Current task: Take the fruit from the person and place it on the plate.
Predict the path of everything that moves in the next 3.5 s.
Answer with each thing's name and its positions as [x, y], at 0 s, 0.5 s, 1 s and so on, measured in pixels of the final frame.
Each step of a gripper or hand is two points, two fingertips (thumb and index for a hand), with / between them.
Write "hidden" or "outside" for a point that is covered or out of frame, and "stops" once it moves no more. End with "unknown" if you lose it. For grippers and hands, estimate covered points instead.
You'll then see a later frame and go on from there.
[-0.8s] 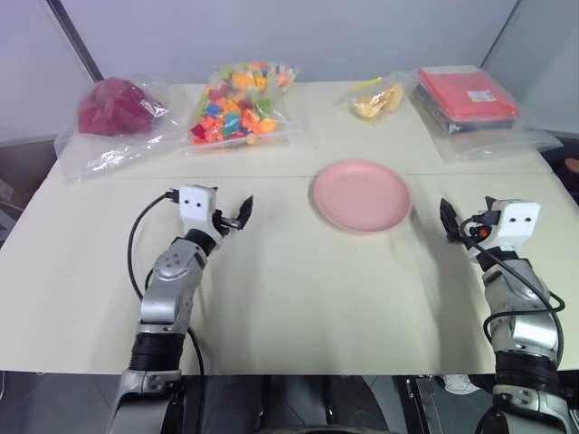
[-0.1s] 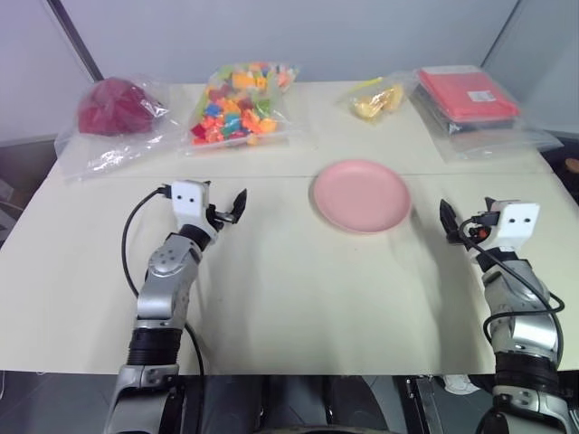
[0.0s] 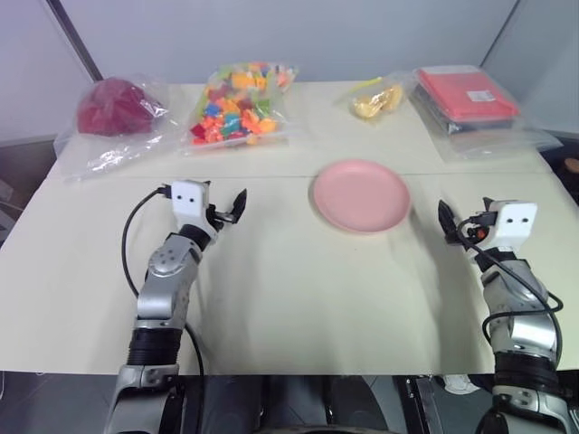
yellow-red mango: hidden hidden [430, 74] [325, 119] [285, 139] [286, 139] [284, 144] [280, 149]
left gripper: [210, 181]/[246, 188] [211, 182]/[246, 190] [211, 182]/[246, 190] [209, 182]/[245, 191] [219, 166]/[254, 179] [247, 143]/[280, 159] [271, 132]/[303, 150] [271, 135]/[303, 153]
right gripper: [441, 200]/[483, 197] [439, 196]/[482, 193] [437, 196]/[481, 193] [409, 199]/[446, 181] [383, 210]/[414, 184] [374, 214]/[403, 187] stops
person's hand: outside outside [438, 52]/[420, 86] [326, 99]/[318, 130] [283, 121]/[279, 149] [284, 122]/[281, 150] [281, 126]/[282, 152] [310, 127]/[314, 152]

